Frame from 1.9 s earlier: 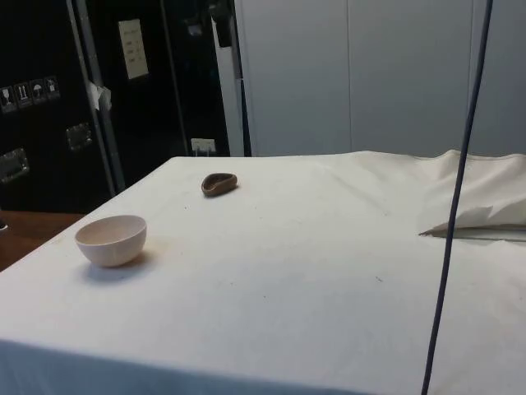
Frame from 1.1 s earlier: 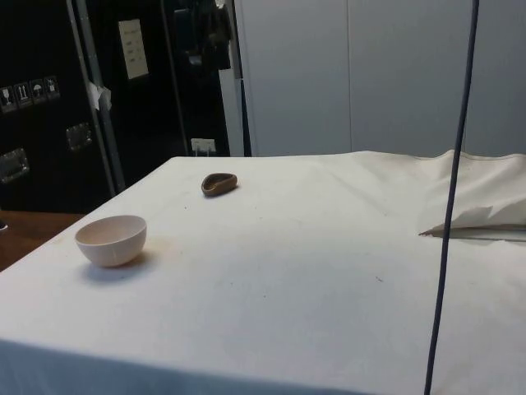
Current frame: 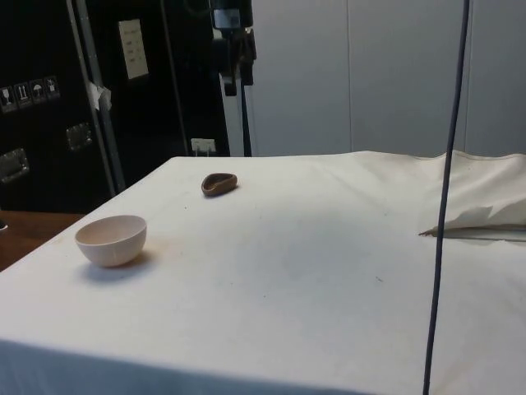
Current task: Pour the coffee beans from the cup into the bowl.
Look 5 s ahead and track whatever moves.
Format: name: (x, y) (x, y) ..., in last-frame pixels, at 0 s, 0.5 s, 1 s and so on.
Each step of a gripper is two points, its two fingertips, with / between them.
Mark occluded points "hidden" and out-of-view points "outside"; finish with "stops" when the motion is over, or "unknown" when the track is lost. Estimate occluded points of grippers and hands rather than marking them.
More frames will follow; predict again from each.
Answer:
robot gripper: (230, 95)/(247, 85) (223, 113)/(242, 101) (220, 129)/(240, 118) (221, 137)/(238, 125) (223, 145)/(237, 133) (222, 153)/(234, 141) (218, 159)/(228, 148) (219, 163)/(231, 152) (216, 163)/(231, 153) (215, 167)/(232, 158) (216, 174)/(234, 164)

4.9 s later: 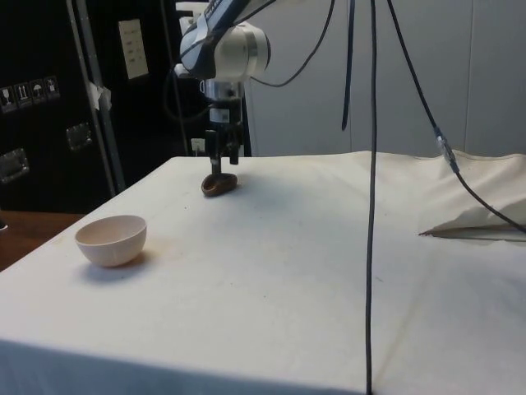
small brown oval cup: (219, 184) (219, 184) (219, 184) (219, 184) (219, 184) (216, 176) (212, 168) (208, 159) (200, 143) (194, 123) (183, 106)
robot gripper: (216, 174)/(234, 164) (216, 176)/(234, 167) (216, 177)/(235, 169) (218, 179)/(237, 170) (222, 179)/(233, 175) (219, 172)/(230, 168) (215, 165)/(226, 161) (211, 155)/(222, 152) (203, 138)/(212, 136) (197, 118)/(206, 115) (187, 100)/(196, 99)

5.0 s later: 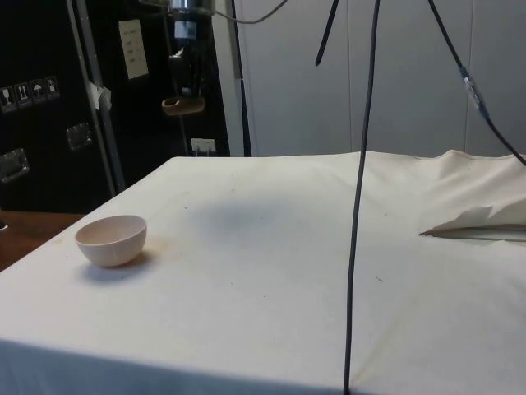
small brown oval cup: (183, 106) (172, 98) (158, 100) (145, 105) (124, 114) (112, 137) (113, 152) (119, 159) (122, 167) (124, 172) (126, 176)
robot gripper: (187, 100)/(196, 99) (176, 91)/(185, 90) (162, 93)/(172, 92) (148, 98)/(159, 96) (128, 105)/(139, 103) (118, 128)/(128, 126) (118, 142)/(128, 140) (122, 149)/(133, 146) (125, 156)/(135, 153) (125, 161)/(136, 158) (126, 166)/(137, 162)

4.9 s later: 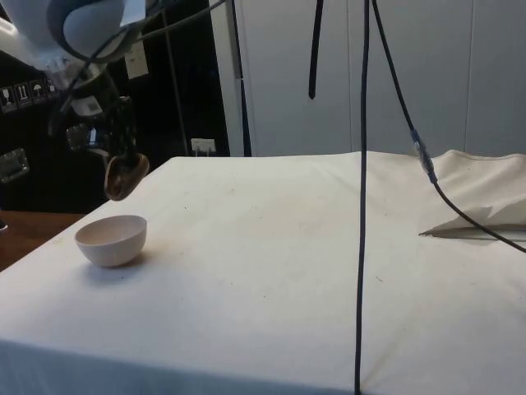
small brown oval cup: (126, 176) (127, 177) (129, 178) (126, 177) (118, 182) (111, 187) (109, 188) (106, 186) (102, 184) (98, 185) (98, 185)
robot gripper: (126, 165)/(136, 161) (126, 167)/(137, 163) (126, 168)/(137, 164) (122, 168)/(134, 163) (114, 173)/(126, 168) (107, 177)/(119, 172) (104, 178)/(117, 173) (102, 176)/(115, 170) (98, 175)/(111, 169) stops

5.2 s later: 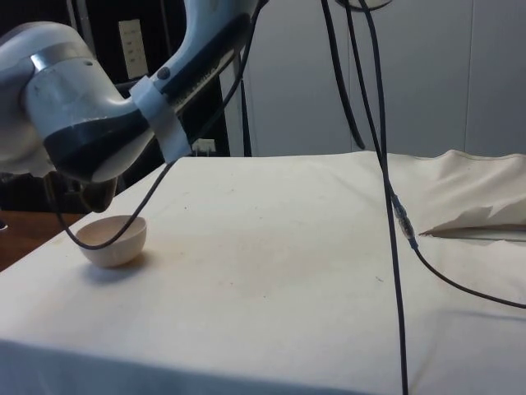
small brown oval cup: (98, 184) (101, 183) (104, 183) (107, 182) (108, 182) hidden hidden hidden hidden (127, 163) (135, 165)
robot gripper: (95, 175)/(107, 170) (98, 175)/(110, 169) (101, 174)/(113, 169) (104, 174)/(116, 168) (108, 175)/(119, 169) (112, 178)/(123, 172) (114, 181)/(126, 174) (117, 179)/(129, 172) (121, 168)/(133, 162) (125, 158)/(136, 153) (133, 158)/(144, 152)

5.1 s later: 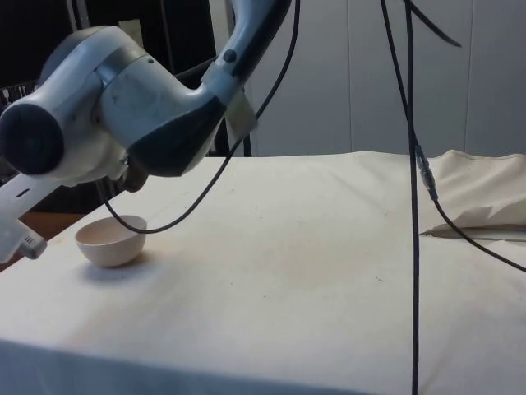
small brown oval cup: (136, 165) (148, 167) (159, 169) (165, 165) (168, 165) (174, 167) (179, 169) (184, 171) (189, 170) (195, 169) (199, 169)
robot gripper: (135, 158)/(146, 152) (146, 159)/(157, 153) (156, 160)/(168, 154) (163, 156)/(174, 151) (166, 156)/(178, 151) (171, 158)/(183, 153) (177, 160)/(189, 155) (182, 162)/(194, 157) (188, 162)/(199, 157) (194, 161)/(205, 157) (199, 160)/(210, 156)

